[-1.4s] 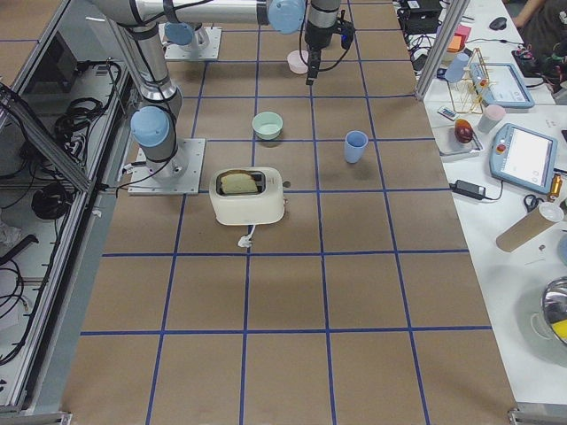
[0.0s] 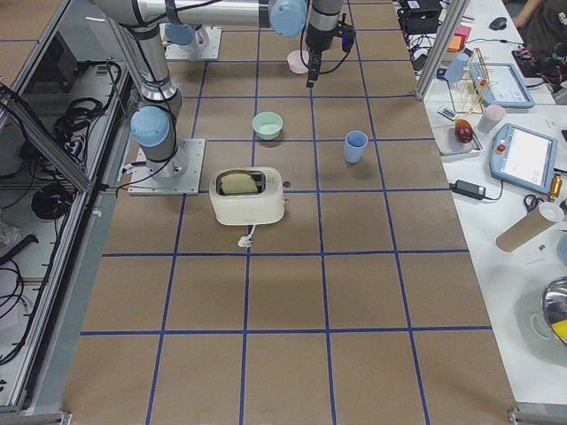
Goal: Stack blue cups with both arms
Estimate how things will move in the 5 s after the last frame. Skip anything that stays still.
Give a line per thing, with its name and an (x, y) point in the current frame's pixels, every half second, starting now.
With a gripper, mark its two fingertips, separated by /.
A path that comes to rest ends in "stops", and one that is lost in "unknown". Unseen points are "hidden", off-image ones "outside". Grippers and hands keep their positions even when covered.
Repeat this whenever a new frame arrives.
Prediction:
blue cup: (355, 147) (355, 147) (355, 147) (355, 147) (355, 147) (355, 147) (355, 147) (355, 145) (353, 138) (351, 132) (350, 120)
blue cup: hidden hidden hidden hidden (318, 33) (323, 31) (331, 28) (336, 26) hidden hidden hidden
right gripper: (310, 88)/(311, 84) (312, 88)/(313, 84) (314, 88)/(315, 85) (319, 92)/(320, 88) (345, 126)/(347, 121) (355, 143)/(358, 140) (358, 152)/(361, 150) (359, 156)/(362, 154) (357, 147)/(360, 145) (355, 138)/(358, 137) (353, 124)/(356, 123)
left gripper: outside outside outside outside (319, 27)/(322, 24) (323, 26)/(326, 24) (330, 25)/(332, 23) (335, 31)/(337, 30) (336, 52)/(338, 50) (337, 72)/(340, 70) (338, 83)/(340, 81)

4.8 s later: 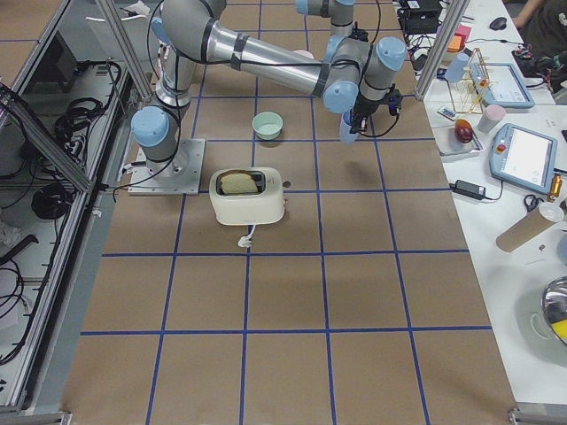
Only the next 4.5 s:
blue cup: (350, 128) (350, 108) (349, 90) (346, 78) (343, 65) (343, 68) (343, 73) (342, 79) stops
right gripper: (353, 133)/(357, 132) (352, 111)/(356, 111) (350, 92)/(353, 91) (346, 79)/(349, 79) (341, 66)/(344, 66) (341, 68)/(343, 68) (340, 72)/(343, 71) (337, 76)/(338, 72) (326, 77)/(328, 73) (316, 78)/(317, 74)

